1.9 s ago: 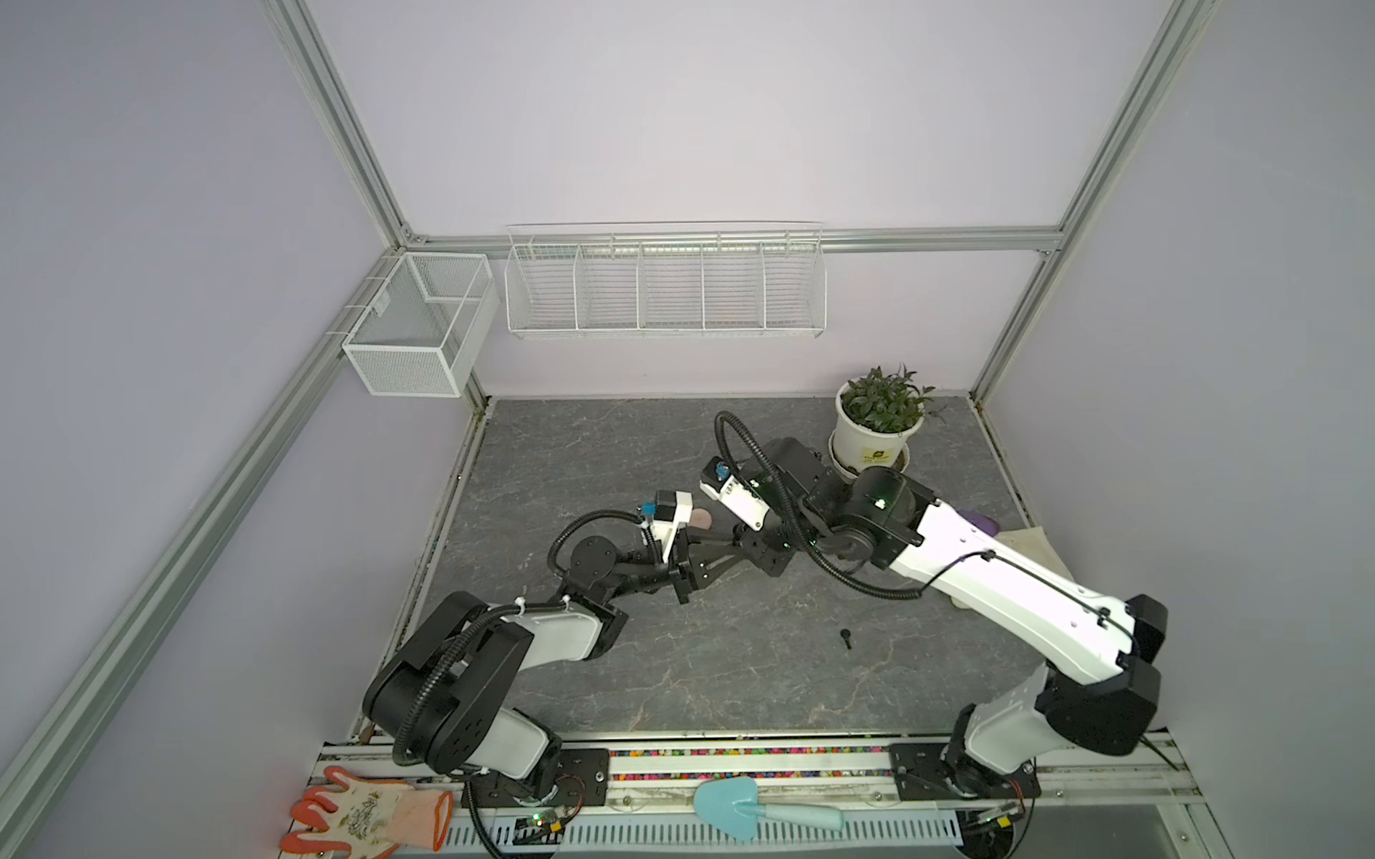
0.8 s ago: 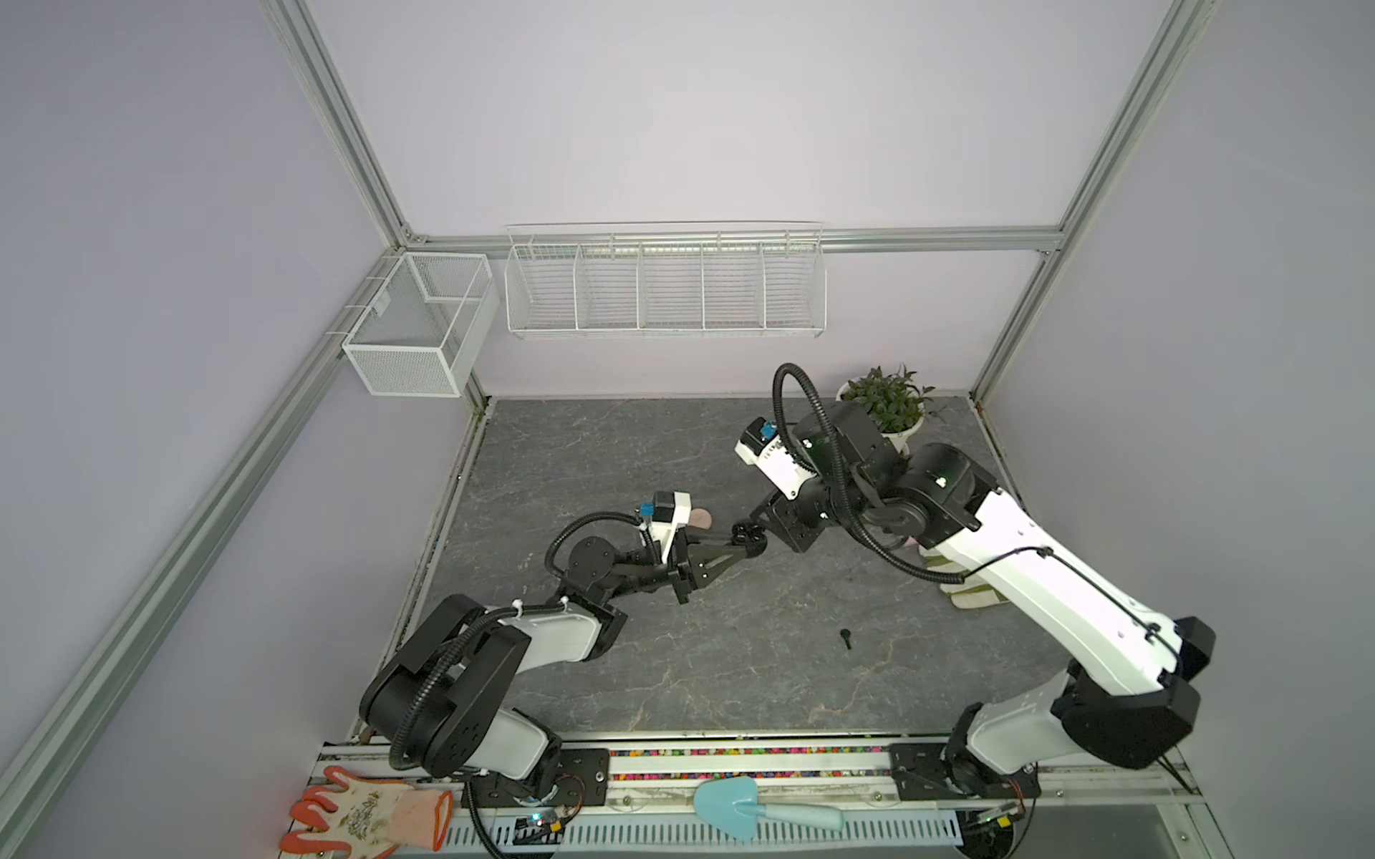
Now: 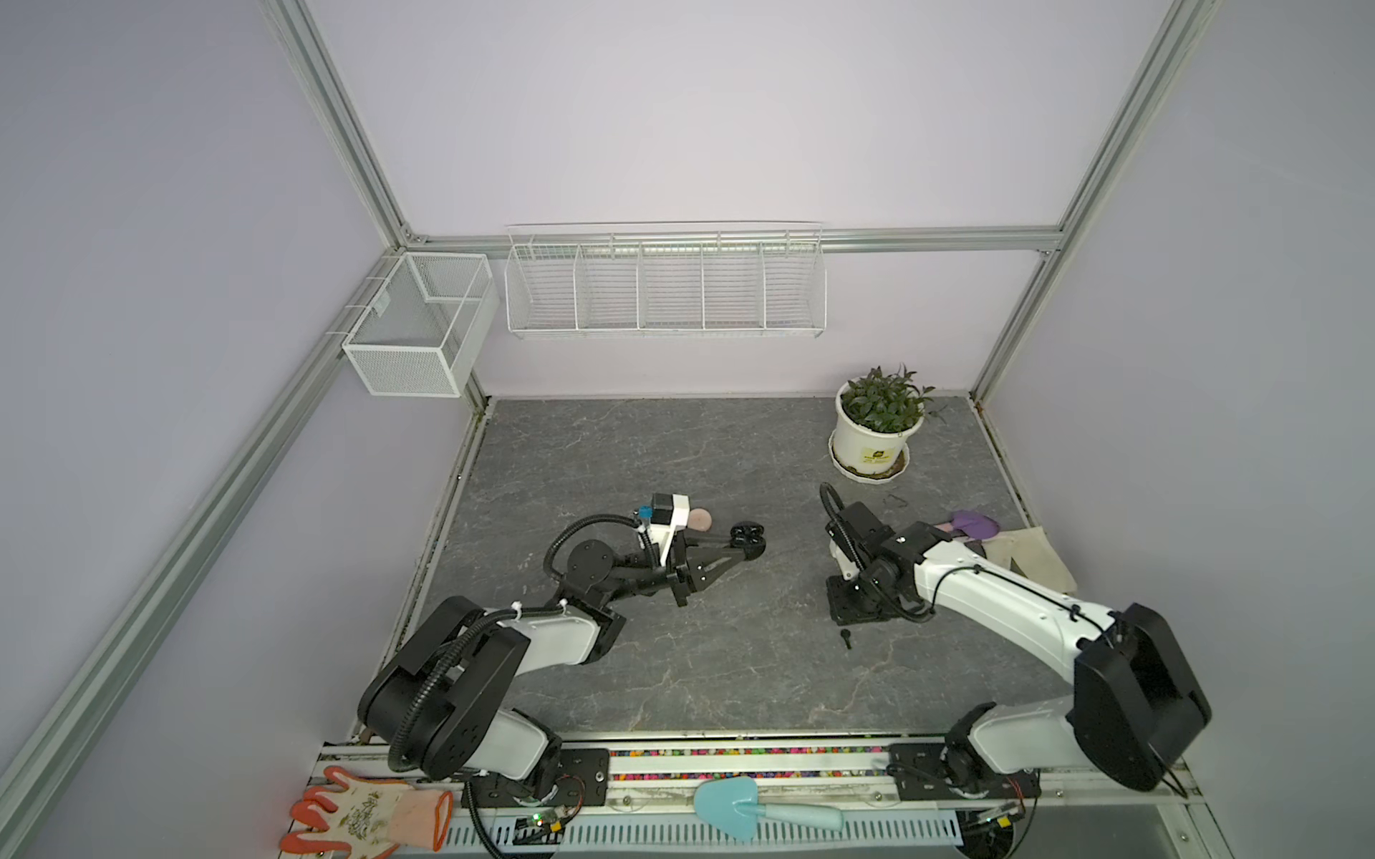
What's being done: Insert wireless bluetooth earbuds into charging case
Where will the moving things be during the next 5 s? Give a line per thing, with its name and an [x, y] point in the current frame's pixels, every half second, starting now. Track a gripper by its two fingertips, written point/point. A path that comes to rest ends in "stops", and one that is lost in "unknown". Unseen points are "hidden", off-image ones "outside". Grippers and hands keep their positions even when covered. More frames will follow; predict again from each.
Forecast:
black charging case: [748, 539] [748, 539] [748, 539] [748, 540] [745, 536] [741, 529] [736, 509] [733, 486] stops
black earbud: [844, 638] hidden hidden hidden hidden hidden hidden [791, 491] [758, 468] [748, 462] [740, 469]
robot's left gripper: [740, 544]/[743, 553] [740, 543]/[743, 553] [740, 543]/[742, 553] [740, 545]/[742, 554] [740, 545]/[742, 554] [739, 542]/[741, 551] [732, 508]/[736, 517] [726, 491]/[730, 501] stops
robot's right gripper: [834, 613]/[856, 611] [845, 639]/[861, 638] [844, 641]/[855, 640] [843, 639]/[850, 638] [845, 642]/[851, 641] [847, 632]/[851, 632] [824, 538]/[827, 537] [794, 496]/[796, 495] [757, 477]/[760, 476] [749, 467]/[751, 466] [743, 477]/[745, 476]

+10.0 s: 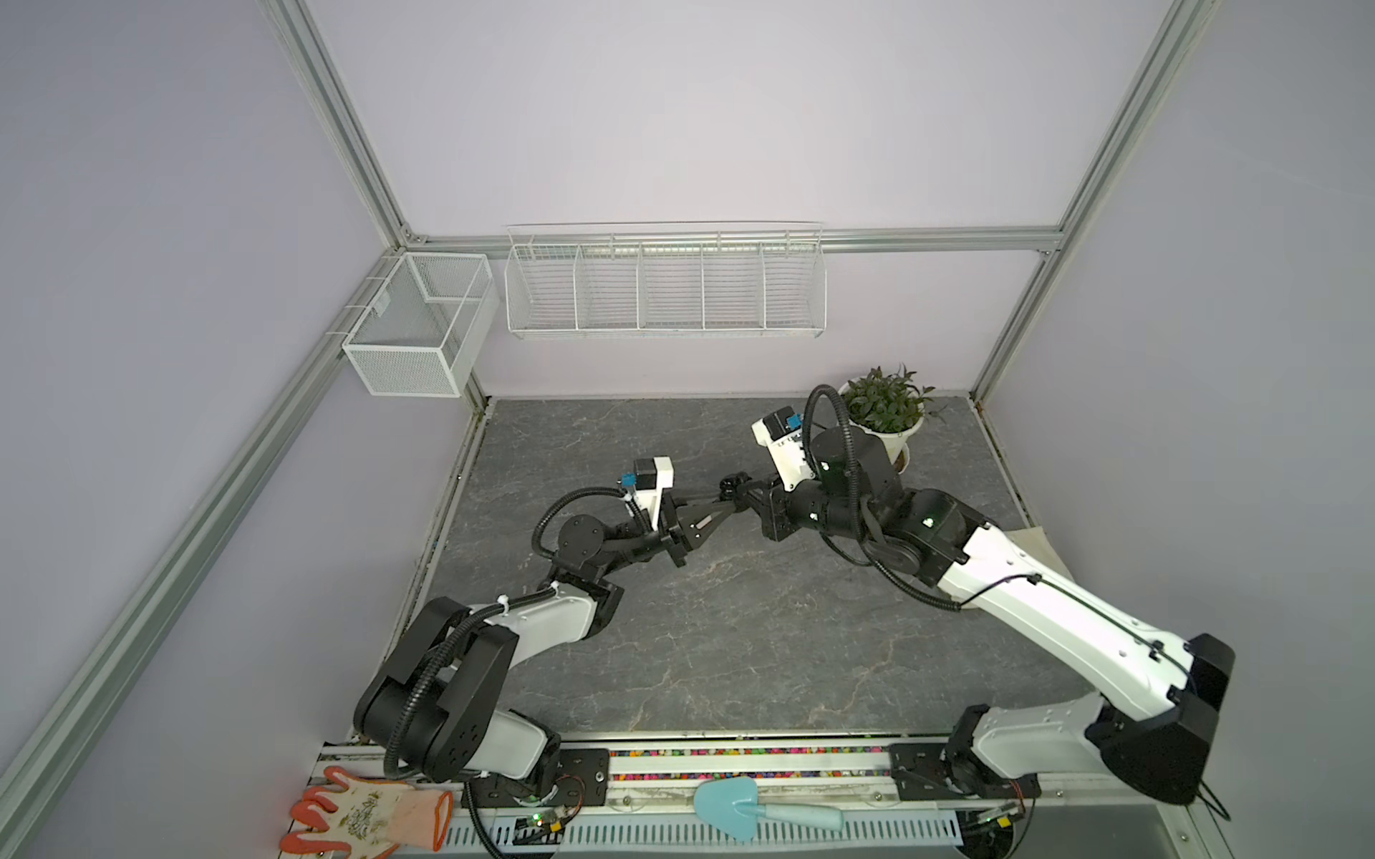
robot's right gripper: [743, 488]/[746, 487] [743, 483]/[746, 482] [739, 484]/[743, 481] [737, 485]/[743, 480] [738, 489]/[747, 482] [736, 499]/[748, 488] [744, 505]/[759, 490] [777, 469]/[797, 453] [746, 472]/[766, 456] [739, 482]/[752, 473] [733, 482]/[745, 473]

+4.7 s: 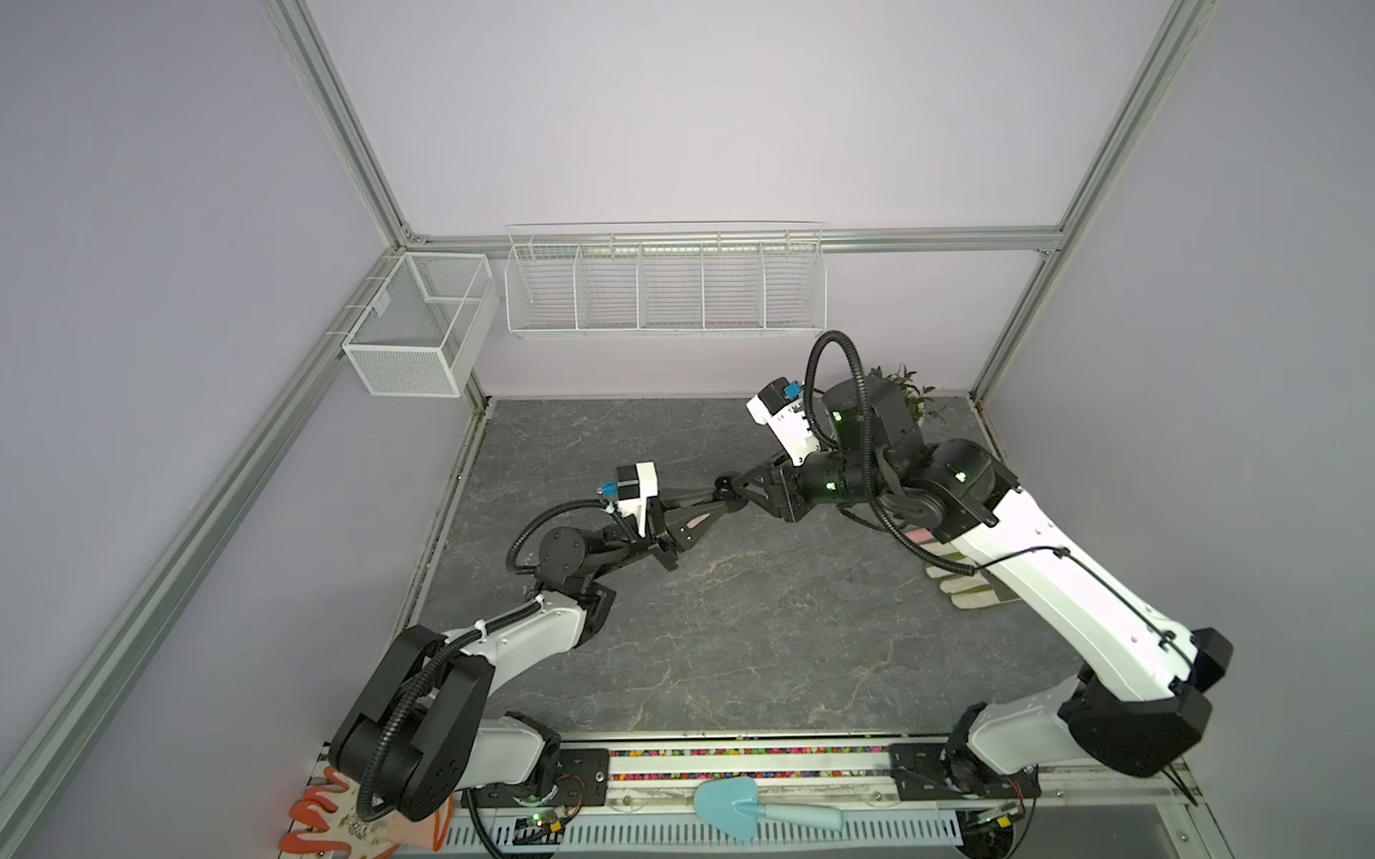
black earbud: [737, 481] hidden hidden hidden hidden [735, 485] [742, 492] [753, 502] stops
robot's right gripper: [737, 482]/[750, 474] [731, 481]/[743, 473] [728, 481]/[743, 472] [725, 475]/[738, 468] [725, 470]/[736, 464] [729, 464]/[744, 455] [765, 498]/[780, 472] [773, 537]/[783, 502] [752, 515]/[759, 483] [749, 510]/[755, 484] [751, 504]/[755, 487]

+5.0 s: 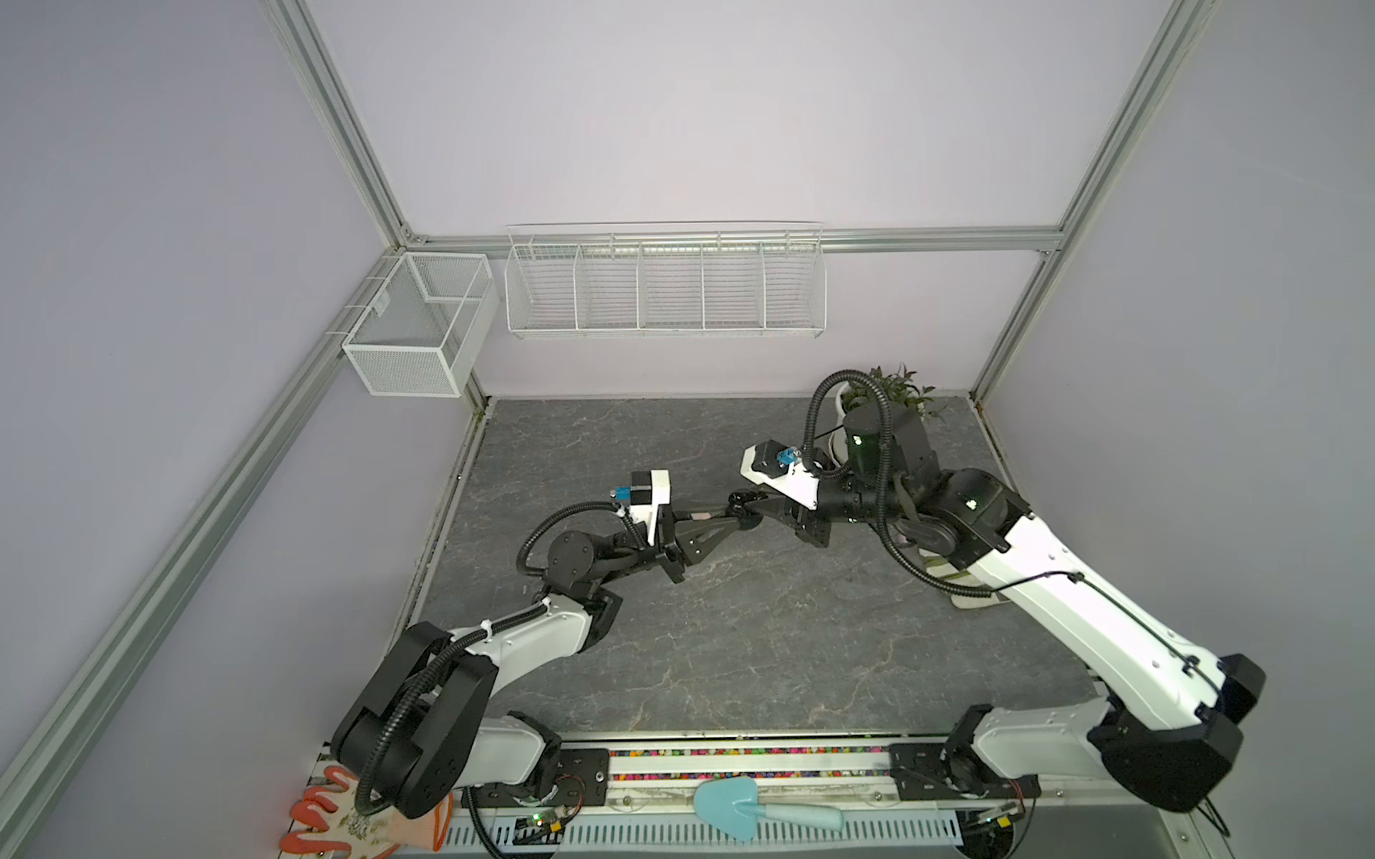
black charging case: [743, 509] [743, 507] [721, 496] [683, 481] [669, 483] [662, 486] [655, 487] [649, 489] stops
black earbud: [752, 505] [750, 594] [698, 621] [698, 621] [698, 621] hidden hidden hidden hidden hidden hidden
robot's left gripper: [734, 510]/[736, 521] [732, 509]/[735, 520] [709, 498]/[714, 506] [673, 486]/[679, 492] [660, 488]/[666, 493] [655, 491]/[661, 496] [649, 493]/[655, 498] [640, 495]/[645, 500] stops
robot's right gripper: [751, 504]/[755, 487] [751, 500]/[755, 487] [805, 510]/[821, 497] [728, 600]/[742, 588] [701, 632]/[710, 625] [693, 617]/[702, 611] [679, 603]/[689, 597] [684, 611]/[700, 600] stops

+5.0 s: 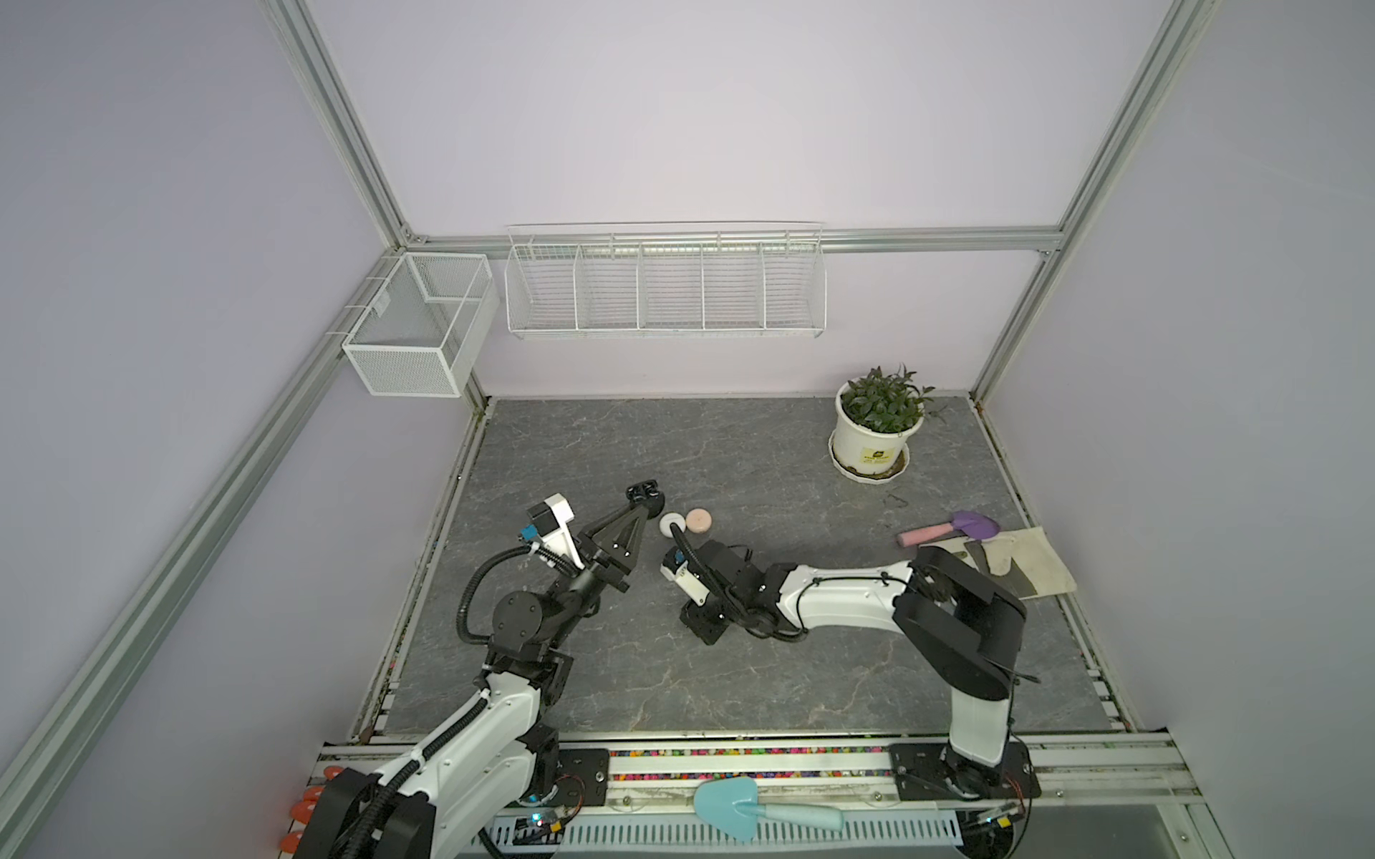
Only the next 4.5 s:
black charging case: [647, 498] [645, 498] [651, 491] [660, 469] [664, 463] [668, 454] [679, 439] [710, 429] [723, 435] [726, 438]
black earbud: hidden hidden hidden hidden hidden [735, 443] [728, 413] stops
robot's left gripper: [636, 504]/[642, 508] [636, 504]/[642, 508] [642, 499]/[648, 503] [652, 474]/[658, 479] [655, 467]/[660, 472] [658, 462]/[661, 467] [669, 440]/[672, 445] [701, 432]/[702, 440] [713, 438]/[713, 446] [714, 440]/[714, 447]
robot's right gripper: [682, 618]/[692, 606] [686, 615]/[693, 607] [719, 615]/[725, 609] [770, 557]/[776, 552] [763, 486]/[770, 481] [734, 441]/[739, 434] [737, 400]/[740, 391] [751, 406]/[753, 395] [752, 411]/[752, 399] [744, 417]/[743, 406]

